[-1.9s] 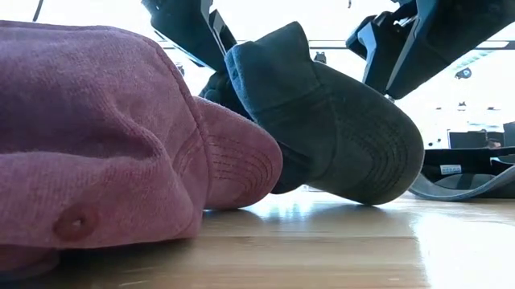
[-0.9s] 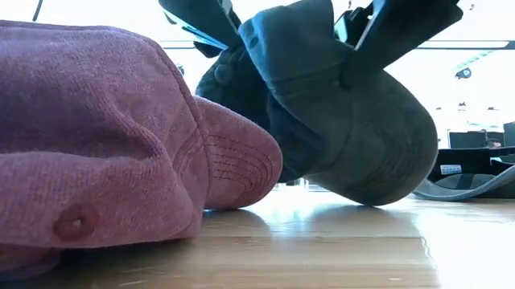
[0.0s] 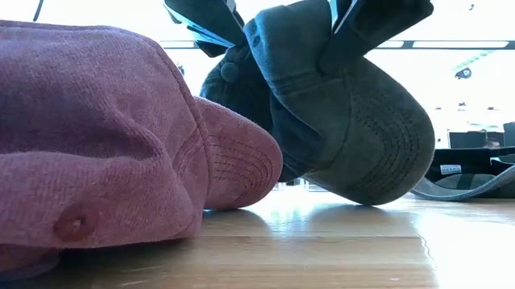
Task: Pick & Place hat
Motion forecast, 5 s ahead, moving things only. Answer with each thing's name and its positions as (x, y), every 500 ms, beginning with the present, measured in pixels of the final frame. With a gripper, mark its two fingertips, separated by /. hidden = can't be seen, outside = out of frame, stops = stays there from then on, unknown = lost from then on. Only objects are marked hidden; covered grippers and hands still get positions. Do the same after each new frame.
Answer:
dark charcoal baseball cap: (320, 103) (319, 104) (316, 102) (314, 95) (318, 95) (316, 95) (286, 89) (267, 55) (267, 41) (237, 74) (233, 79)
robot's left gripper: (247, 32)/(247, 32) (232, 53)/(219, 47) (193, 61)/(170, 51) (205, 95)/(187, 97) (227, 106)/(218, 115) (239, 95)/(238, 96) (231, 46)/(231, 43) outside outside (252, 29)/(253, 27) (241, 63)/(242, 62)
robot's right gripper: (323, 71)/(318, 75) (322, 72)/(321, 72) (322, 69)/(321, 69) (319, 60)/(319, 60) (320, 59)/(320, 59) (322, 63)/(321, 64) (356, 51)/(344, 57) (380, 33)/(379, 37) (379, 42)/(381, 44) (378, 32)/(381, 35) (378, 32)/(381, 35)

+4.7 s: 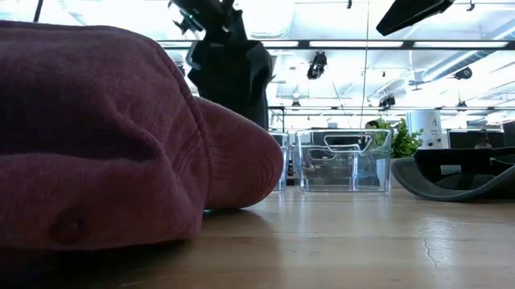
dark charcoal baseball cap: (231, 90) (234, 71) (236, 52) (206, 23) (175, 10) (173, 13) (177, 21) (183, 48) (181, 46) (217, 48) (218, 66)
clear plastic bin: (245, 161) (246, 161) (247, 161) (247, 161) (247, 161) (244, 157) (233, 144) (229, 153) stops
robot's left gripper: (246, 45)/(247, 43) (265, 70)/(265, 69) (267, 34)/(268, 32) outside outside outside outside (203, 2)/outside outside outside outside
robot's right gripper: (378, 32)/(381, 35) (379, 33)/(381, 35) (381, 30)/(379, 33) (292, 78)/(293, 79) (259, 136)/(261, 134) (254, 148)/(254, 148) (242, 104)/(242, 105) (255, 57)/(255, 68) (312, 20)/(314, 29) (336, 28)/(338, 36) (338, 33)/(339, 41)

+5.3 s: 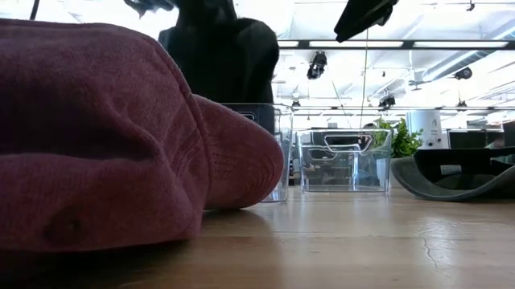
dark charcoal baseball cap: (221, 84) (226, 111) (230, 129) (232, 111) (232, 102) (229, 125) (227, 135) (226, 136) (227, 136) (227, 136) (232, 136)
robot's left gripper: (236, 25)/(237, 22) (241, 69)/(242, 66) (234, 86)/(235, 82) (240, 74)/(241, 72) (248, 40)/(249, 38) (231, 86)/(236, 76) (225, 93)/(230, 88) (222, 103)/(229, 97) (228, 118)/(235, 112) (227, 98)/(235, 92) (232, 101)/(239, 95)
robot's right gripper: (337, 35)/(338, 43) (338, 36)/(340, 44) (340, 43)/(342, 51) (341, 46)/(343, 53) (341, 46)/(343, 53) (340, 46)/(342, 53) (341, 47)/(343, 53) (329, 57)/(333, 66) (302, 80)/(310, 89) (276, 118)/(284, 123) (268, 124)/(274, 128)

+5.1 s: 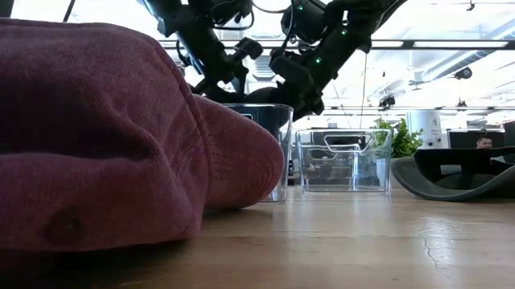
dark charcoal baseball cap: (233, 136) (233, 136) (234, 136) (239, 137) (244, 137) (248, 139) (250, 141) stops
clear plastic bin: (229, 153) (229, 153) (230, 153) (235, 153) (240, 153) (244, 153) (248, 153) stops
robot's left gripper: (234, 100)/(241, 94) (233, 100)/(240, 93) (238, 93)/(250, 82) (227, 77)/(241, 68) (216, 73)/(231, 64) (214, 77)/(229, 69) (207, 94)/(223, 87) (211, 104)/(227, 96) (210, 111)/(226, 103) (215, 111)/(230, 103) (216, 111)/(230, 102)
robot's right gripper: (269, 126)/(273, 129) (272, 127)/(272, 127) (274, 128)/(274, 128) (281, 127)/(281, 127) (286, 126)/(287, 127) (289, 119)/(289, 119) (299, 126)/(300, 127) (300, 127)/(301, 127) (300, 126)/(301, 127) (300, 125)/(301, 126) (297, 120)/(304, 125)

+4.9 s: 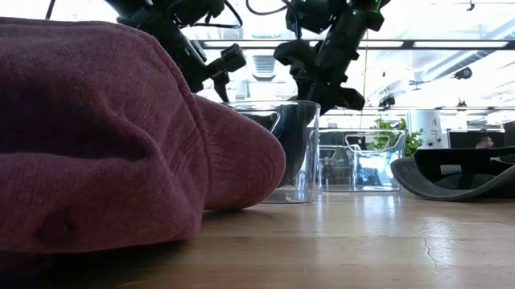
dark charcoal baseball cap: (252, 144) (252, 144) (252, 144) (251, 147) (251, 147) (251, 146) (251, 146) (249, 146) (247, 146) (241, 147) (236, 148)
clear plastic bin: (250, 153) (250, 153) (250, 153) (250, 153) (250, 153) (250, 153) (250, 153) (248, 153) (245, 153) (240, 153) (234, 153)
robot's left gripper: (216, 110)/(230, 102) (216, 111)/(231, 103) (221, 95)/(236, 87) (209, 103)/(224, 97) (204, 86)/(218, 80) (198, 52)/(211, 43) (194, 40)/(207, 26) (189, 25)/(201, 6) (189, 21)/(201, 2) stops
robot's right gripper: (298, 122)/(303, 126) (311, 114)/(320, 120) (296, 71)/(303, 76) (287, 111)/(294, 113) (282, 88)/(289, 91) (300, 71)/(306, 76) (352, 100)/(354, 102) (339, 134)/(339, 133) (317, 143)/(316, 142) (302, 146)/(303, 144) (285, 139)/(286, 137)

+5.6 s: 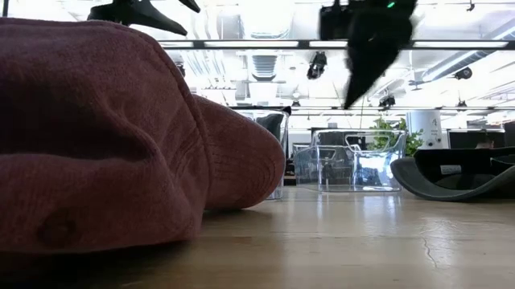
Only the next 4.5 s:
gray cap with black lining: (465, 173) (465, 173) (465, 173) (465, 173) (464, 173) (463, 172) (454, 169) (444, 181) (434, 192) (431, 196)
pink baseball cap: (112, 140) (112, 140) (112, 140) (112, 140) (112, 140) (112, 140) (112, 140) (112, 140) (109, 144) (95, 163)
robot's left gripper: (190, 23)/(202, 3) (162, 26)/outside (153, 56)/(160, 34) (158, 55)/(167, 35) (163, 54)/(173, 35) (165, 55)/(177, 35) (160, 44)/(170, 17) (220, 23)/outside (358, 64)/(406, 15) (377, 181)/(438, 166)
robot's right gripper: (346, 109)/(345, 110) (495, 102)/(482, 107) outside outside outside/(480, 161) (499, 190)/(490, 187) (483, 143)/(481, 143) outside outside outside

